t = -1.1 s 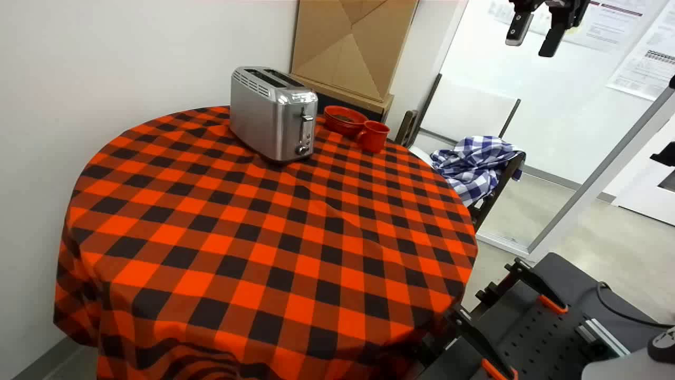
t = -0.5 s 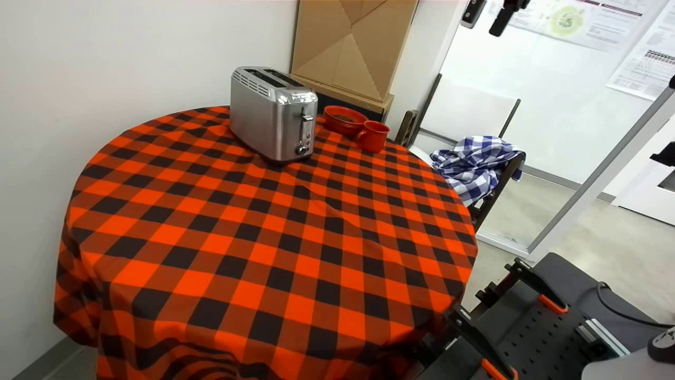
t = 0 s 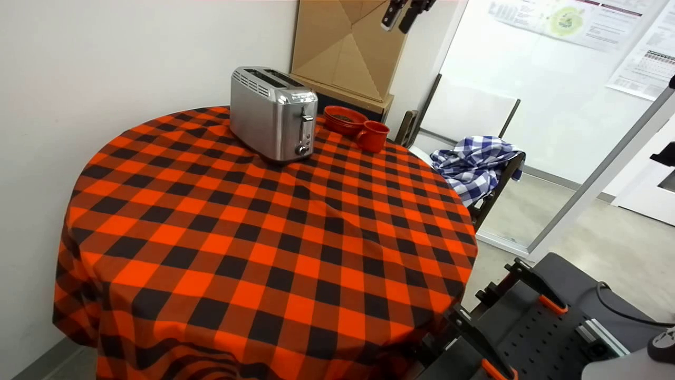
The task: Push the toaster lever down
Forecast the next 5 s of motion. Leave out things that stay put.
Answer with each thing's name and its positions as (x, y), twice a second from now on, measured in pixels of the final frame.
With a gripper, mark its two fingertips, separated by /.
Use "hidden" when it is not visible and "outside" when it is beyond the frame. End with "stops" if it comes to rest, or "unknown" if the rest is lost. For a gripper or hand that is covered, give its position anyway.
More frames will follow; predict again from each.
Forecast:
toaster lever: (308, 117) (308, 117) (308, 117) (308, 117) (308, 117) (307, 119) (306, 126) (305, 136) stops
gripper: (402, 30)/(386, 29) (342, 50)/(340, 50) (316, 73)/(316, 73) (316, 98)/(316, 98) (314, 108)/(314, 108) (310, 115)/(310, 115) (309, 121)/(309, 121) (306, 133)/(306, 133) (304, 138)/(304, 138) (311, 142)/(304, 144) (336, 113)/(318, 115)

